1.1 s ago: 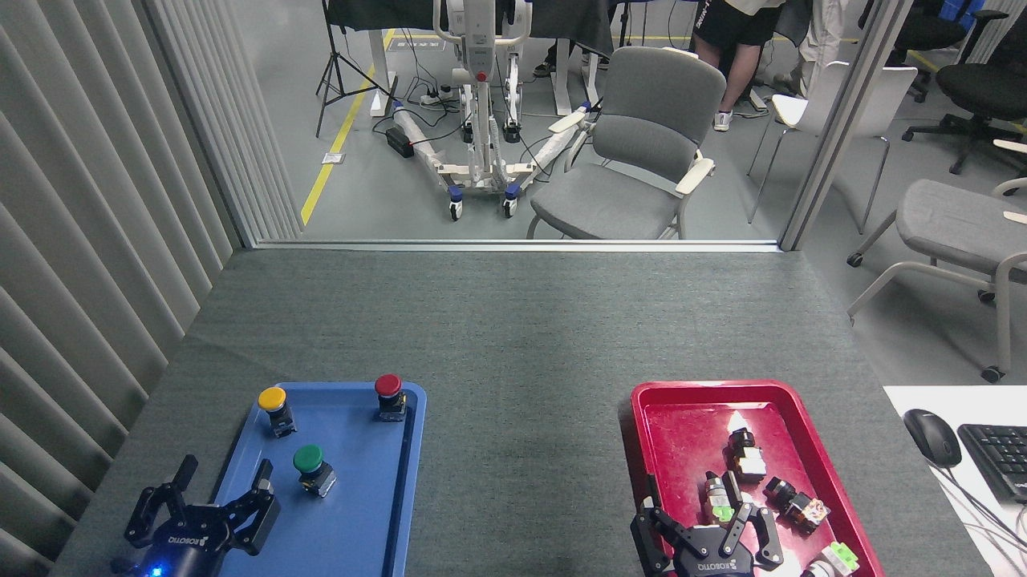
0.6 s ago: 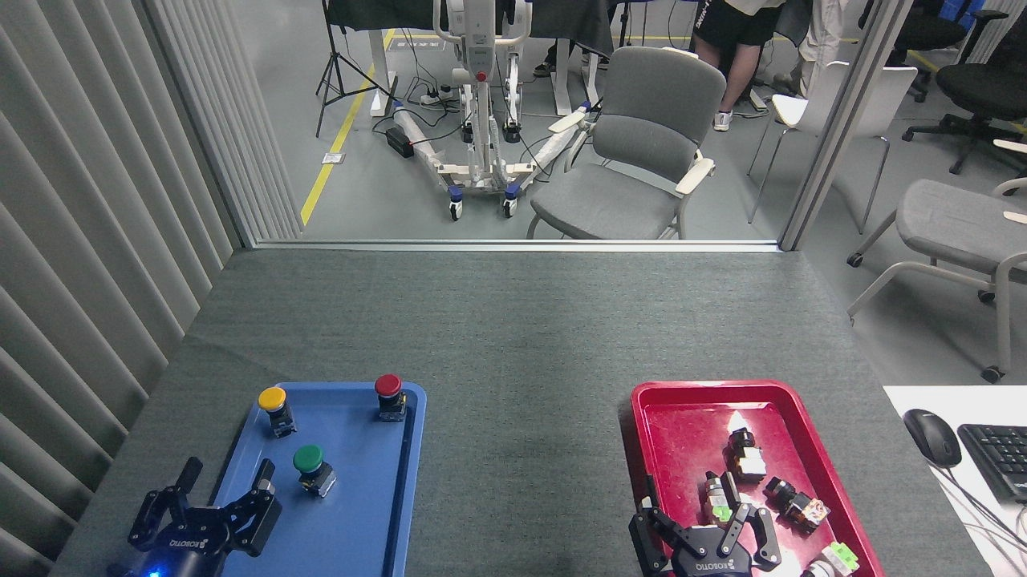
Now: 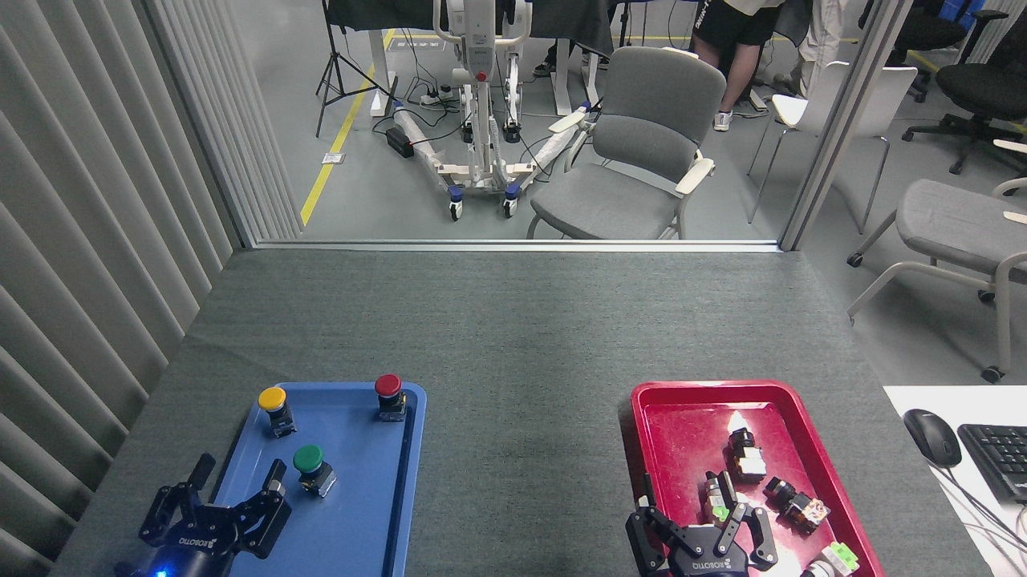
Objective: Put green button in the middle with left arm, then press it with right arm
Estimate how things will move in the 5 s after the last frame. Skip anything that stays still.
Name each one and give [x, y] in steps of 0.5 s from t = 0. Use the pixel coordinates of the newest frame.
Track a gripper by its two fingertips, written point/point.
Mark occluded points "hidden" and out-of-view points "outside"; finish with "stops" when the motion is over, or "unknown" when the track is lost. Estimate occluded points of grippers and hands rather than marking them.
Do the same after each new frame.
green push button: [313, 470] [313, 470] [313, 470] [313, 470] [308, 467] [331, 459] [460, 447] [511, 469] [526, 476] stops
robot's left gripper: [212, 451]/[278, 456] [222, 449]/[287, 456] [243, 456]/[306, 468] [263, 467]/[321, 481] [305, 461]/[334, 469] [310, 458]/[310, 458] [479, 450]/[479, 450] [515, 470]/[517, 471] [503, 458]/[547, 494] [335, 424]/[388, 450] [254, 420]/[318, 429]
robot's right gripper: [718, 471]/[647, 474] [722, 470]/[650, 472] [725, 467]/[653, 469] [738, 466]/[665, 467] [741, 478]/[669, 476] [735, 469]/[664, 467] [724, 462]/[673, 460] [686, 456]/[686, 456] [603, 452]/[603, 452] [544, 447]/[544, 447] [529, 466]/[529, 466]

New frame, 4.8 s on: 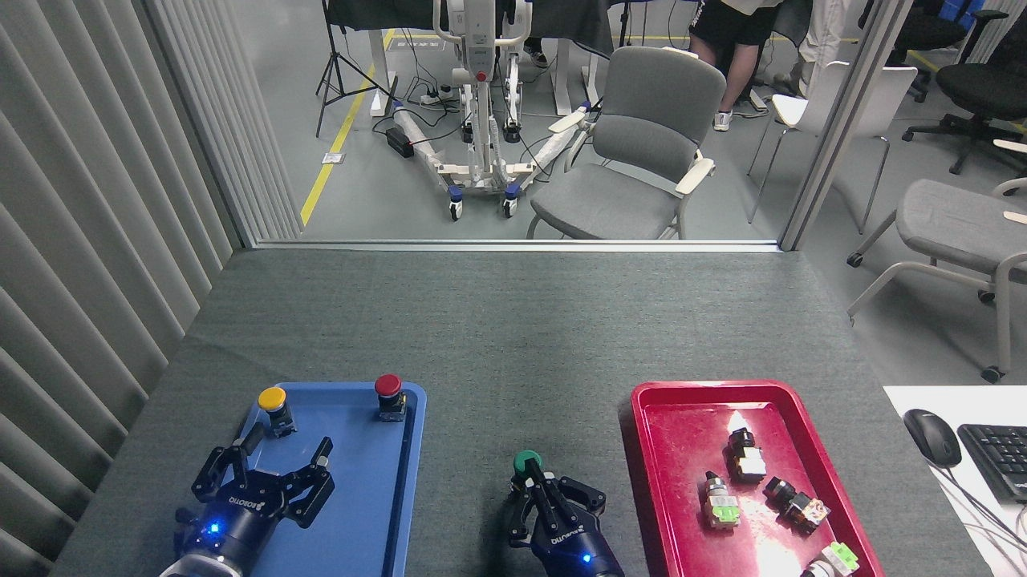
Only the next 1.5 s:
robot's left gripper: [265, 421]/[326, 434] [254, 424]/[319, 430] [253, 435]/[318, 440] [218, 445]/[284, 445]
robot's right gripper: [528, 464]/[528, 464] [530, 449]/[530, 449] [654, 433]/[590, 437] [727, 461]/[661, 459]

